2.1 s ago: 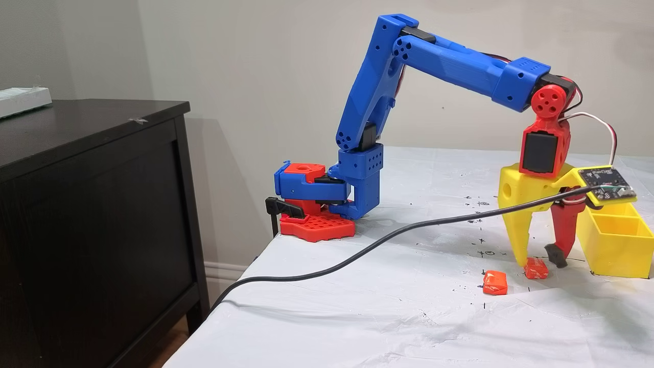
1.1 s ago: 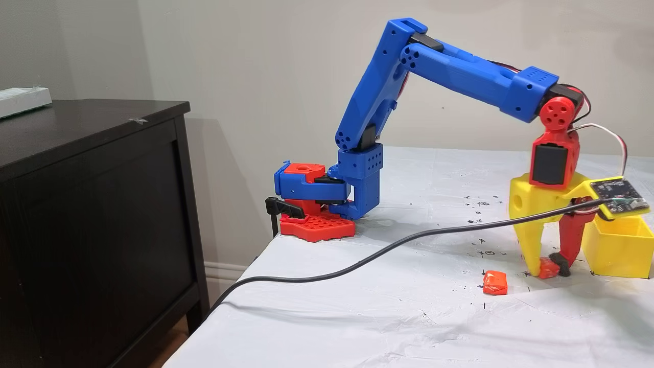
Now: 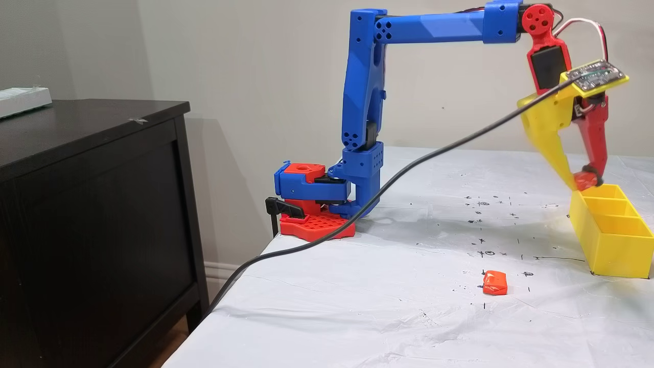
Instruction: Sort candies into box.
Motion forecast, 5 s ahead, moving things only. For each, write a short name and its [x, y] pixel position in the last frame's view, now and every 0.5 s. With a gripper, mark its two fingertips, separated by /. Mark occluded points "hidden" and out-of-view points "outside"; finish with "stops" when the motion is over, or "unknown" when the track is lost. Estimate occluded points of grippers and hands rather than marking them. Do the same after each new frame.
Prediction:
orange wrapped candy: [585, 181] [602, 182] [607, 189] hidden hidden hidden hidden hidden hidden hidden hidden
orange wrapped candy: [495, 283] [495, 283] [495, 283] [495, 283] [495, 283] [495, 283] [495, 283] [510, 281] [510, 281] [504, 280] [492, 277]
yellow and red gripper: [575, 191]/[596, 184] [594, 190]/[614, 185] [599, 199]/[618, 193] [574, 206]/[590, 201] [550, 214]/[562, 210] [525, 221]/[533, 218] [492, 264]/[502, 265] [475, 274]/[547, 272] [482, 278]/[547, 280] [489, 290]/[521, 294] [482, 289]/[501, 292]

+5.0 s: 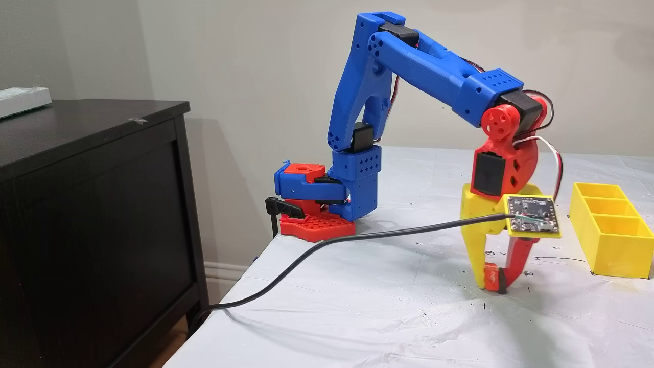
orange wrapped candy: [492, 277] [526, 220] [581, 172] [611, 182] [613, 194] [611, 206] hidden hidden hidden hidden hidden
yellow and red gripper: [482, 289]/[501, 292] [518, 232]/[539, 231] [576, 187]/[597, 181] [606, 195]/[626, 191] [607, 206]/[628, 204] [603, 216]/[629, 212] [599, 218]/[641, 210] [569, 197]/[591, 191] [507, 189]/[513, 186] [473, 202]/[477, 198] [466, 219]/[471, 215]

